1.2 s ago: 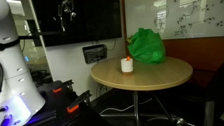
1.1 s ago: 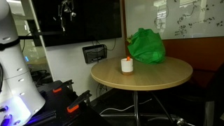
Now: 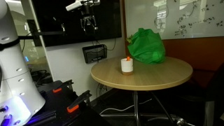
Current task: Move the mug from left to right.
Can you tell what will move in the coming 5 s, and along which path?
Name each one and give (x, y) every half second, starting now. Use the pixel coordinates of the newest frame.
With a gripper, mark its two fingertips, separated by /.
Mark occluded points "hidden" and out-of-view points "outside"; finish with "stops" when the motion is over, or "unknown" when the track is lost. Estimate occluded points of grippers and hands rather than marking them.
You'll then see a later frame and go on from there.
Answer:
white mug with brown base: (127, 67) (127, 67) (127, 67) (127, 67) (127, 67) (126, 67) (126, 67) (121, 65) (115, 62) (113, 63) (113, 65)
orange marker: (127, 64) (127, 64) (127, 64) (127, 64) (127, 64) (126, 65) (126, 65) (121, 63) (115, 61) (114, 61) (114, 63)
gripper: (96, 33)/(88, 34) (110, 44)/(103, 44) (119, 52)/(111, 52) (123, 57)/(114, 56) (123, 61)/(115, 61) (122, 63)/(118, 63) (122, 64)/(121, 64) (118, 61)/(117, 61) (111, 58)/(111, 58) stops

